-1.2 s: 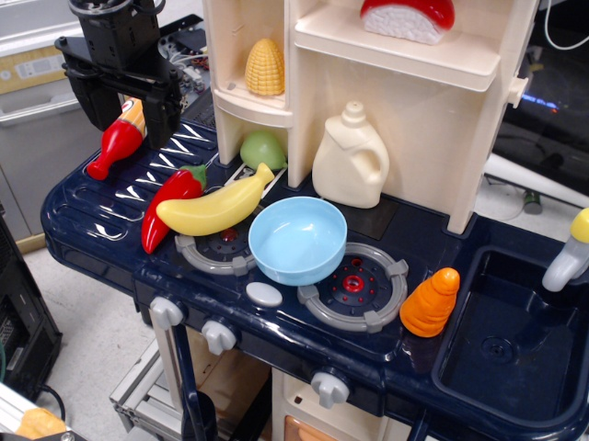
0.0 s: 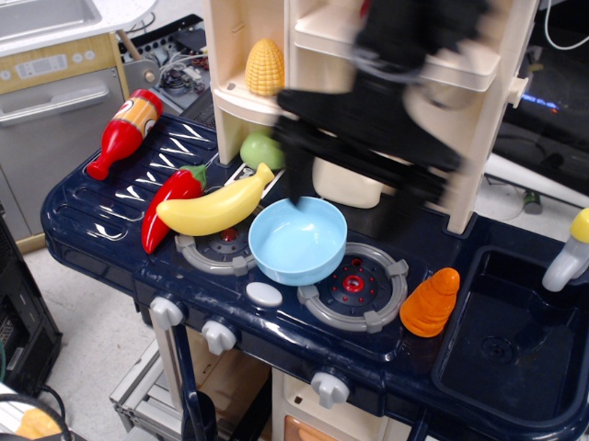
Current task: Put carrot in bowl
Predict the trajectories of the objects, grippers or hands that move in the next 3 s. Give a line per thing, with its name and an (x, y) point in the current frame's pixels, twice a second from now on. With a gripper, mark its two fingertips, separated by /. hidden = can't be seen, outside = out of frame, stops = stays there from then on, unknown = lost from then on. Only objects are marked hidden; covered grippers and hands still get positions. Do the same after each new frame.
orange toy carrot: (430, 304) (430, 304) (430, 304) (430, 304) (430, 304) (355, 224) (310, 175)
black robot gripper: (295, 202)/(387, 233) (363, 245)/(452, 271) (406, 273)/(491, 292) (404, 293)/(485, 311) (413, 302)/(461, 311) (340, 217)/(381, 238) (295, 166)/(333, 194)

